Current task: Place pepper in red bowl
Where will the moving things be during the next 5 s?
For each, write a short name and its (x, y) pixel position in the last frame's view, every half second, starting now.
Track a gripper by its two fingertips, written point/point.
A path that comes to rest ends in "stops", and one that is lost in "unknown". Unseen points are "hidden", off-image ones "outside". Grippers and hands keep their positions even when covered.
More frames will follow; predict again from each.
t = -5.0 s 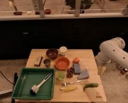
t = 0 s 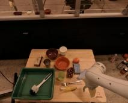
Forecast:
robot's right gripper: (93, 96)/(84, 81) (90, 98)/(82, 83) (94, 96)/(87, 81) (94, 94)/(89, 79) (94, 96)/(88, 81) (93, 96)/(88, 82) (94, 97)/(89, 83) (93, 95)/(90, 86) (92, 93)/(91, 88) (91, 88)/(91, 87) (90, 85)/(90, 84)

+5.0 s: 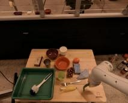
green pepper: (90, 85) (89, 83) (87, 80) (85, 78) (84, 75) (82, 73) (80, 70) (78, 67) (77, 65) (75, 62) (73, 60)
robot's right gripper: (90, 85)/(90, 84) (89, 81)/(88, 80) (86, 77)/(86, 76) (82, 73)/(82, 72) (81, 71)/(81, 70) (79, 70)/(79, 68) (78, 67)/(77, 66) (76, 65)/(75, 64) (74, 63)/(74, 62) (73, 62)/(72, 61) (72, 60)/(71, 59)

